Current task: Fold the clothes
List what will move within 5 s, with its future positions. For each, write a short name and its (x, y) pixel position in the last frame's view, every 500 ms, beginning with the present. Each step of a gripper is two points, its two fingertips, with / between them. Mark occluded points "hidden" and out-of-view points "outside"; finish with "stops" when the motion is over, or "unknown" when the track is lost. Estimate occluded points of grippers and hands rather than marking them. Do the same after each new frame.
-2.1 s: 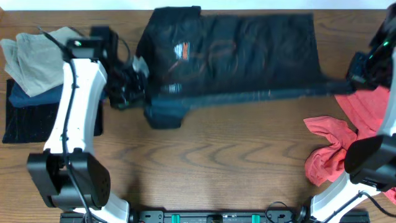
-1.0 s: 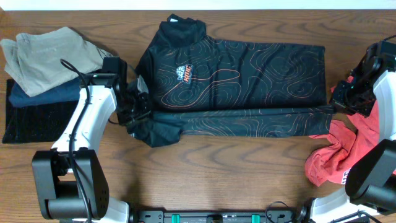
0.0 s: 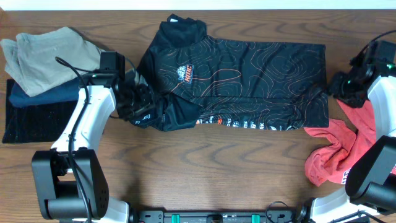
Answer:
robot's left gripper: (141, 112)/(159, 104) (146, 123)/(164, 117) (161, 120)/(178, 118) (174, 123)/(177, 123) (176, 113)/(177, 113) (173, 119)/(180, 118) (176, 112)/(176, 112) (166, 89)/(183, 88) (146, 118)/(163, 117) (140, 125)/(153, 124) (138, 122)/(152, 121)
robot's right gripper: (326, 92)/(339, 99) (311, 127)/(323, 134) (310, 131)/(322, 138) stops

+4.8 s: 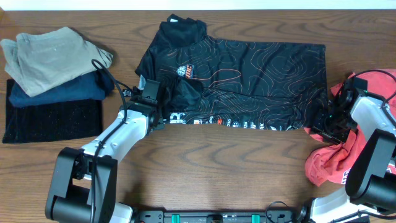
robot's left gripper: (140, 121)/(151, 120) (137, 127)/(152, 125) (139, 125)/(151, 124) (143, 128)/(144, 128) (131, 113)/(132, 112) (112, 111)/(117, 110) (134, 110)/(140, 109) (137, 110)/(142, 109) (137, 111)/(142, 110) (137, 104)/(144, 102) (138, 109)/(147, 108)
robot's right gripper: (311, 133)/(323, 139) (311, 133)/(323, 139) (311, 133)/(323, 139) (311, 133)/(323, 139) (311, 133)/(323, 139) (311, 133)/(323, 139) (311, 121)/(318, 125) (313, 143)/(319, 146) (364, 133)/(374, 143) (307, 115)/(320, 120) (309, 126)/(320, 131)

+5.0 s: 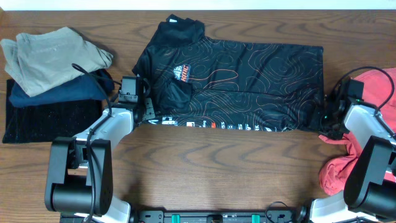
black patterned jersey: (227, 84) (225, 94) (223, 114) stops
robot's left gripper: (138, 109)/(147, 108) (137, 130)/(142, 129) (137, 156)/(142, 155) (127, 84)/(150, 78) (129, 67)/(149, 63) (144, 64)/(155, 62) (148, 66)/(153, 65) (149, 69)/(161, 68) (157, 71)/(158, 71) (156, 83)/(157, 83) (158, 85)/(159, 85)
robot's right gripper: (309, 126)/(320, 131) (323, 146)/(323, 146) (325, 154)/(326, 154) (304, 110)/(328, 122) (296, 114)/(317, 124) (291, 113)/(312, 120) (293, 112)/(313, 119) (293, 112)/(313, 119) (294, 111)/(314, 117) (300, 105)/(320, 112) (296, 65)/(319, 71)

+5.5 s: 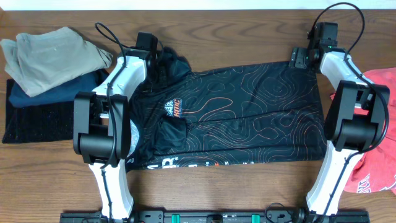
black patterned jersey: (223, 115) (223, 115) (222, 118) (221, 127) (220, 135) (220, 140) stops
robot's left gripper: (158, 86)/(159, 86) (158, 85)/(159, 85) (150, 77)/(150, 77) (140, 105)/(141, 105) (137, 126)/(138, 126) (138, 143)/(139, 143) (134, 152)/(142, 150) (144, 125)/(161, 121) (150, 110)/(168, 106) (162, 117)/(162, 117) (164, 122)/(165, 122)
robot's right gripper: (294, 59)/(316, 63) (305, 63)/(305, 63) (312, 76)/(312, 76) (325, 102)/(326, 102) (328, 115)/(330, 115) (331, 131)/(333, 131) (318, 127)/(324, 128) (311, 129)/(321, 131) stops

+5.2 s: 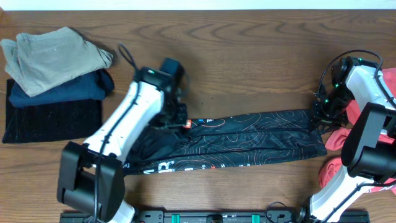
black patterned jersey: (221, 142) (221, 142) (219, 142) (219, 142) (227, 139) (235, 135) (228, 137) (226, 138) stops
robot's left gripper: (177, 132)/(178, 132) (184, 128)/(198, 129) (161, 125)/(174, 123) (154, 118)/(168, 115) stops
robot's right gripper: (310, 131)/(319, 133) (309, 132)/(321, 135) (303, 128)/(323, 130) (308, 136)/(319, 136) (315, 127)/(315, 127) (333, 109)/(333, 109) (290, 118)/(290, 118) (266, 132)/(266, 132) (251, 133)/(255, 133) (267, 127)/(277, 127) (269, 127)/(270, 127)

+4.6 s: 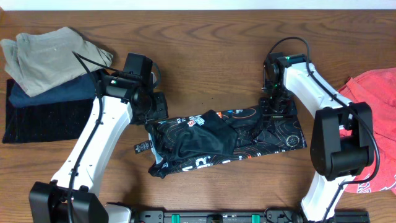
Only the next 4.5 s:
robot's left gripper: (154, 116)/(168, 114) (154, 116)/(168, 114) (154, 116)/(168, 114) (154, 116)/(168, 114) (154, 116)/(168, 114) (154, 116)/(168, 113) (154, 116)/(168, 113) (154, 116)/(168, 113) (154, 116)/(168, 113) (149, 125)/(171, 121)
robot's right gripper: (266, 125)/(277, 125) (265, 126)/(265, 126) (240, 121)/(245, 121) (269, 121)/(281, 121) (264, 142)/(277, 141) (249, 149)/(259, 149) (249, 124)/(259, 123) (251, 121)/(251, 121) (244, 112)/(245, 112) (241, 130)/(251, 130)

